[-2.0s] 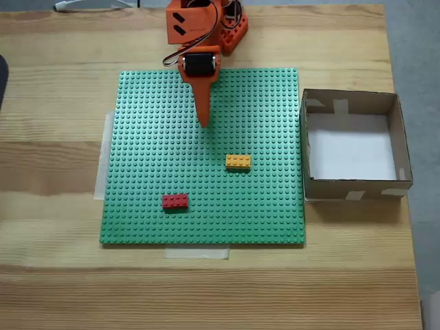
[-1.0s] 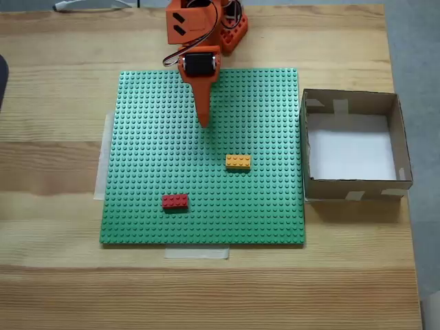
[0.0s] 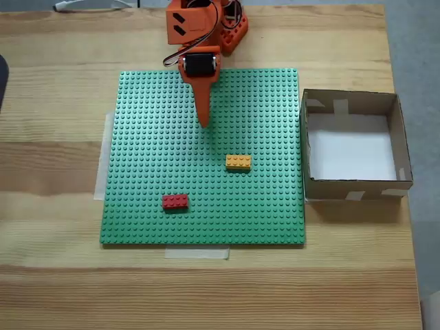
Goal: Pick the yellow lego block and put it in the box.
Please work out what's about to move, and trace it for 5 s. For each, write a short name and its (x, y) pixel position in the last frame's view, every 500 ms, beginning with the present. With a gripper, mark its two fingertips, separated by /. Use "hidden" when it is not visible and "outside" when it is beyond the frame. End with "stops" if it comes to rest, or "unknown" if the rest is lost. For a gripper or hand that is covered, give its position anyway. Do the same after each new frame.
orange gripper: (204, 126)/(204, 124) (204, 126)/(204, 124) (207, 126)/(207, 123) (205, 126)/(205, 123) (202, 124)/(202, 121) (211, 120)/(211, 118) (211, 126)/(210, 121) (215, 139)/(213, 128) (224, 155)/(222, 138) (233, 171)/(231, 147) (237, 176)/(234, 149)

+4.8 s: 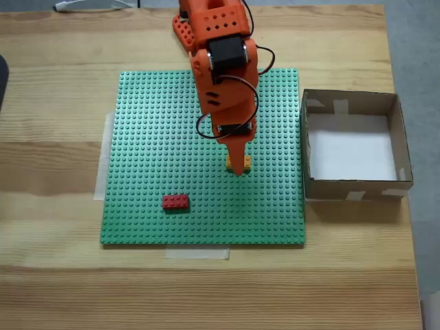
yellow lego block: (238, 162) (238, 162) (238, 162) (238, 162) (238, 162) (238, 161) (246, 152) (254, 141) (284, 126) (323, 111) (344, 113)
orange gripper: (239, 175)/(236, 148) (234, 178)/(232, 151) (233, 180)/(232, 152) (234, 184)/(232, 154) (234, 183)/(233, 154) (235, 172)/(233, 154) (243, 161)/(240, 146) (252, 151)/(249, 137) (284, 136)/(279, 122) (327, 120)/(318, 108) (349, 121)/(339, 109)

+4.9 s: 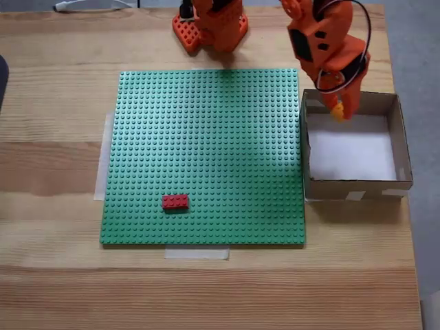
yellow lego block: (342, 110) (348, 123) (352, 136) (352, 148) (351, 156) stops
orange gripper: (348, 118)/(338, 106) (354, 132)/(344, 120) (358, 146)/(347, 133) (360, 157)/(345, 142) (339, 156)/(321, 141) (279, 144)/(269, 129) (218, 131)/(217, 117) (203, 125)/(203, 115) (199, 120)/(199, 115) (197, 119)/(197, 116) (200, 116)/(200, 113)

